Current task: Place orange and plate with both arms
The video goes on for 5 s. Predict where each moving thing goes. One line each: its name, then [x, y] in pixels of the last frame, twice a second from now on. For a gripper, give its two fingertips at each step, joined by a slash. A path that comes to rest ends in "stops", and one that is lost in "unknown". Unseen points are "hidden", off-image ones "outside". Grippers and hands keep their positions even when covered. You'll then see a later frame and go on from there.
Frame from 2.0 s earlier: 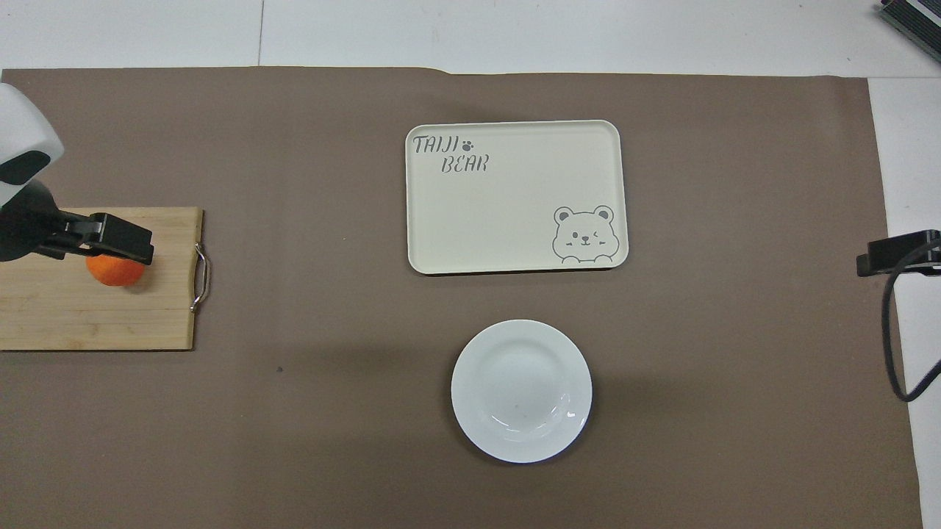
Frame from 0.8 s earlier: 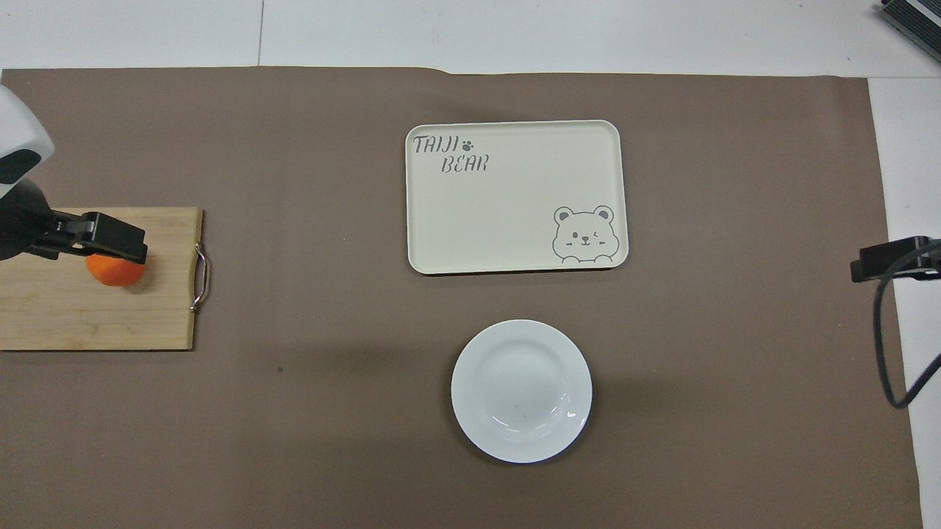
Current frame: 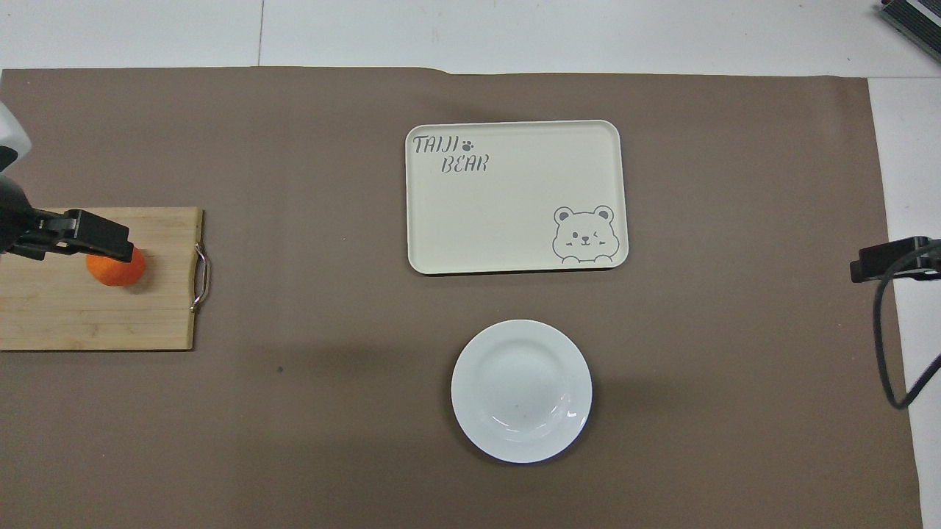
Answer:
orange: [116, 263] [116, 263] [116, 263] [116, 263] [116, 263] [118, 263] [118, 262] [73, 247] [21, 244] [64, 242] [130, 245]
robot's left gripper: [121, 250]/[39, 249] [96, 243]/[18, 239] [64, 237]/outside [93, 243]/[33, 232] [135, 260]/[82, 251] [147, 271]/[97, 263] [138, 264]/[98, 258] [106, 248]/[58, 244] [54, 252]/outside [110, 249]/[50, 250] [236, 261]/[176, 264]

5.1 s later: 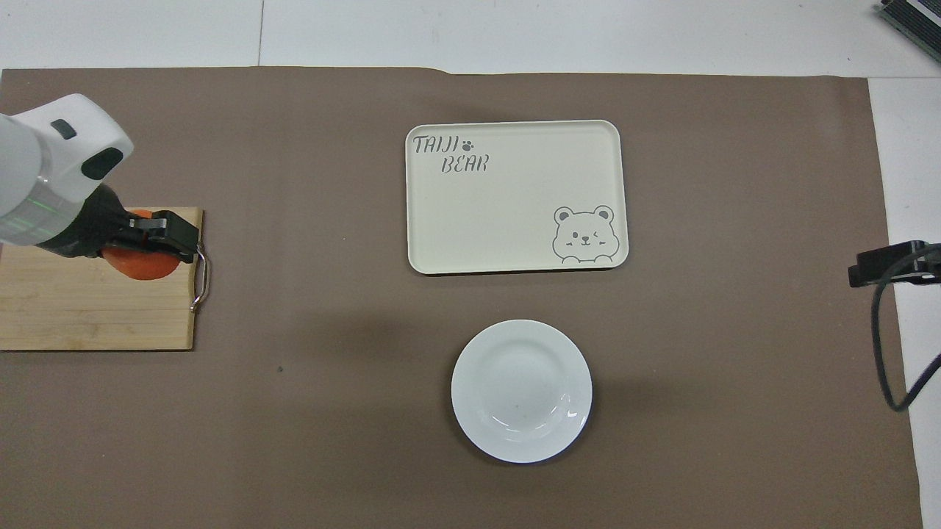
orange: [143, 245] [339, 310] hidden hidden hidden hidden [525, 386] stops
robot's left gripper: [260, 269]/[200, 272] [389, 314]/[333, 320] [478, 339]/[430, 348] [527, 358]/[485, 369] [543, 381]/[491, 393] [485, 323]/[426, 340] [361, 257]/[296, 269] [233, 236]/[165, 238] [151, 246]/[75, 240] [124, 249]/[45, 244] [123, 233]/[44, 231]
robot's right gripper: outside/[857, 277] outside/[857, 277] outside/[857, 278] outside/[857, 279] [933, 283]/[851, 292] [844, 303]/[785, 318] [769, 328]/[726, 340] [686, 353]/[656, 368] [639, 379]/[617, 395] [611, 396]/[591, 408] [594, 402]/[573, 413]

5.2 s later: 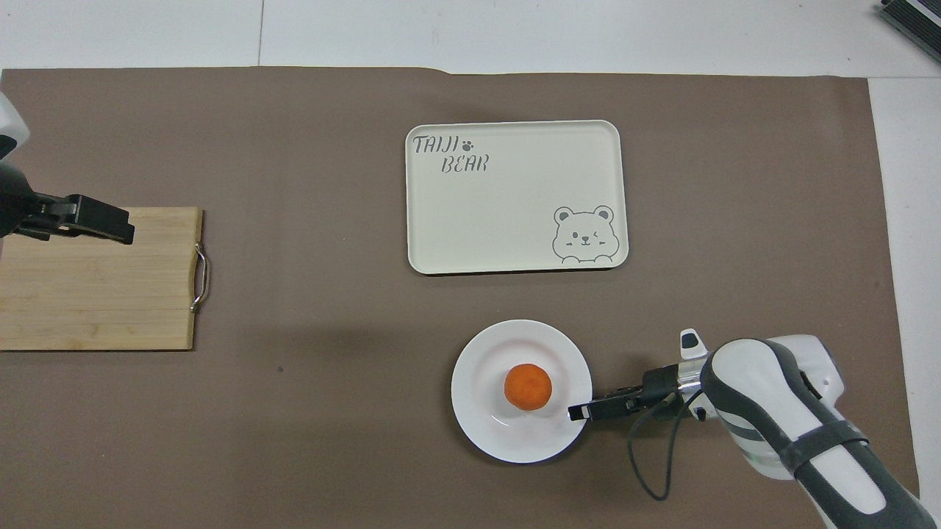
orange: [528, 386] [525, 386] [502, 396] [479, 393] [471, 368] [471, 292] [472, 212] [478, 174] [487, 150] [491, 166] [493, 173]
white round plate: [522, 391] [520, 391] [515, 391] [510, 386] [506, 375] [494, 316] [489, 241] [496, 201] [506, 174] [510, 189] [512, 195]
robot's right gripper: [590, 404]/[572, 412] [577, 408]/[575, 409] [572, 407]/[571, 407] [567, 408]/[566, 408] [566, 398]/[565, 397] [551, 349]/[550, 348] [545, 272]/[544, 270] [553, 206]/[552, 204] [556, 208]/[555, 207] [558, 224]/[557, 222] [579, 240]/[563, 224]

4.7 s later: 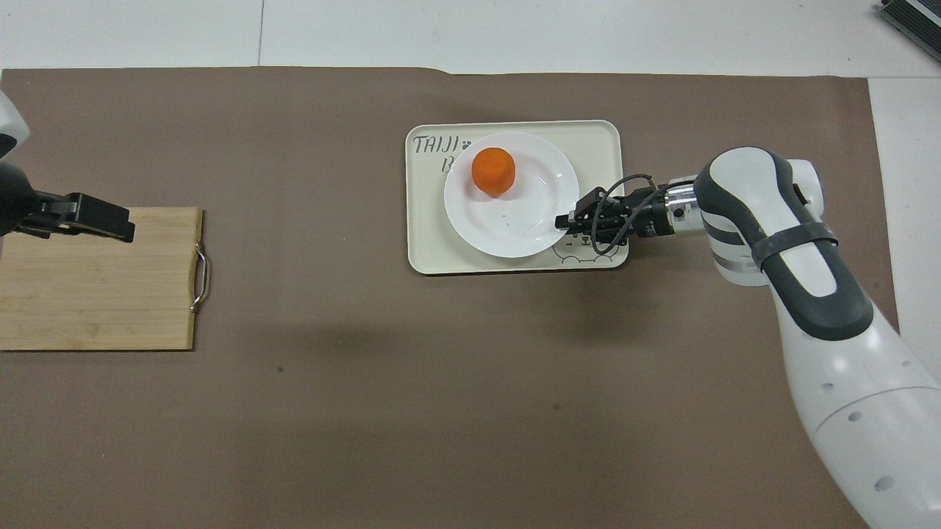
robot's left gripper: [123, 230]/[44, 228] [123, 230]/[44, 228] [123, 230]/[44, 228] [123, 230]/[44, 228] [99, 227]/[19, 227] [88, 227]/[7, 228] stops
robot's right gripper: [564, 230]/[559, 223] [601, 240]/[572, 222] [659, 222]/[617, 211] [755, 221]/[698, 219] [853, 236]/[783, 236] [923, 253]/[841, 255] [923, 270]/[842, 272] outside/[880, 277] outside/[879, 264] outside/[878, 263] outside/[861, 263]

